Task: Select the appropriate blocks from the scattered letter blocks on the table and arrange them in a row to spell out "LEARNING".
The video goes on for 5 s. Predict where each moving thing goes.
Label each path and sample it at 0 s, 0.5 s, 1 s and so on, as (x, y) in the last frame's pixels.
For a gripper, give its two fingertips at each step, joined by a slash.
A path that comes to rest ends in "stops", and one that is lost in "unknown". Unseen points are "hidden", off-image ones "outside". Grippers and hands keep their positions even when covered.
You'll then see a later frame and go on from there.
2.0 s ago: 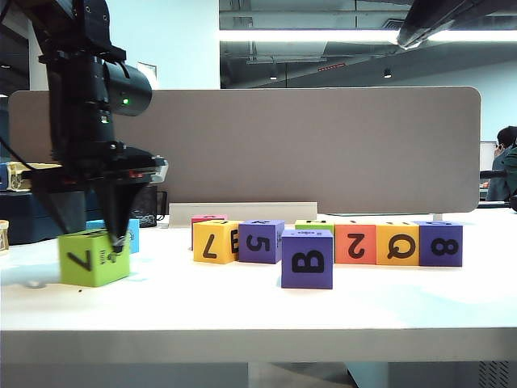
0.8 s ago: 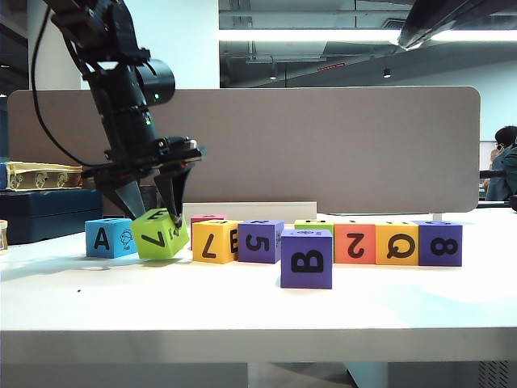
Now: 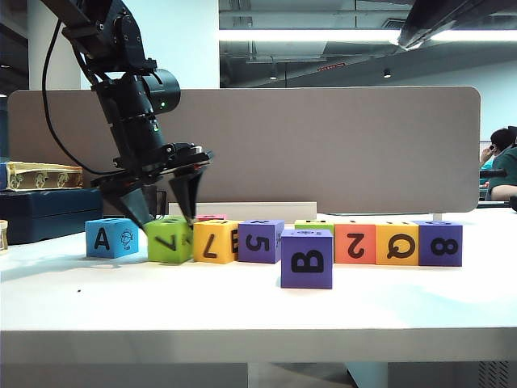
green V block: (170, 240) (176, 240) (176, 240) (176, 240) (176, 240) (178, 240) (183, 241) (184, 242) (184, 242) (187, 242) (200, 242)
blue A block: (112, 238) (112, 238) (113, 238) (115, 238) (117, 238) (129, 239) (142, 240) (143, 240) (143, 240) (149, 240) (164, 241)
yellow 7 block: (218, 242) (220, 242) (220, 242) (220, 242) (220, 242) (220, 242) (220, 242) (221, 242) (221, 242) (224, 242) (238, 242)
purple 5 block: (261, 242) (261, 242) (261, 242) (261, 242) (261, 242) (261, 242) (262, 242) (263, 242) (263, 242) (265, 242) (276, 242)
robot's left gripper: (156, 237)/(192, 231) (155, 238)/(199, 230) (126, 171)/(170, 174) (93, 223)/(141, 227) (102, 232)/(133, 235) (122, 236)/(152, 236) (124, 233)/(165, 231) (103, 187)/(123, 191) (93, 221)/(99, 222) (124, 240)/(130, 240) (145, 240)/(150, 240)

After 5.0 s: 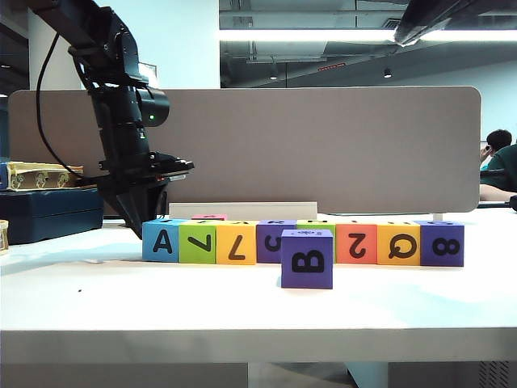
green V block: (200, 242) (206, 242) (208, 242) (208, 242) (214, 242) stops
blue A block: (164, 241) (169, 241) (171, 241) (172, 241) (178, 241) stops
yellow 7 block: (238, 242) (243, 242) (246, 242) (246, 242) (252, 243) stops
purple 5 block: (276, 242) (283, 242) (285, 242) (285, 242) (291, 242) stops
green 1 block: (316, 242) (323, 242) (326, 242) (326, 242) (331, 242) stops
orange 2 block: (355, 242) (363, 242) (365, 242) (365, 242) (371, 243) stops
yellow Q block: (397, 243) (404, 243) (406, 243) (406, 243) (412, 244) stops
purple 8 block: (440, 243) (447, 244) (450, 244) (450, 244) (456, 245) stops
robot's left gripper: (144, 240)/(149, 240) (129, 238)/(134, 239) (136, 228)/(141, 228) (148, 231)/(150, 231) (152, 231)/(154, 231) (134, 202)/(136, 202) (166, 126)/(168, 125) (240, 75)/(242, 74) (243, 73)/(245, 71) (254, 67)/(256, 65) (261, 61)/(263, 60)
robot's right gripper: (394, 48)/(394, 48) (394, 48)/(394, 48) (393, 47)/(393, 47) (393, 47)/(393, 47) (393, 47)/(393, 47) (395, 31)/(395, 31) (446, 7)/(446, 7) outside outside outside outside

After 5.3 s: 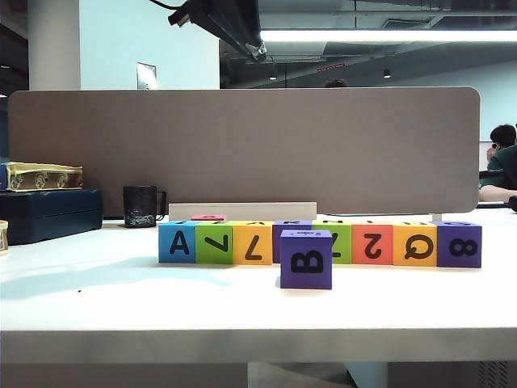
robot's left gripper: (261, 61)/(264, 60) (261, 61)/(264, 60) (261, 61)/(264, 60) (261, 61)/(263, 60) (261, 61)/(264, 60) (261, 61)/(264, 60) (262, 61)/(264, 59) (238, 4)/(240, 3) outside (66, 4)/(68, 4) outside

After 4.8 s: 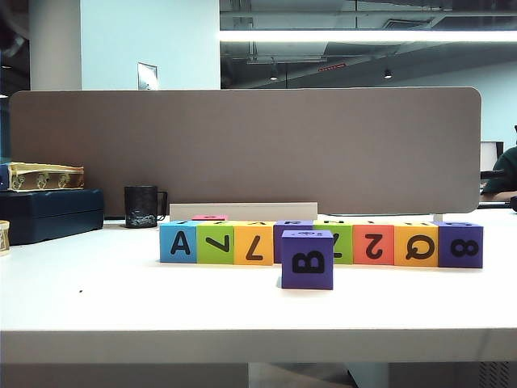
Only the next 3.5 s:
robot's left gripper: (11, 53)/(14, 53) outside outside outside outside outside stops

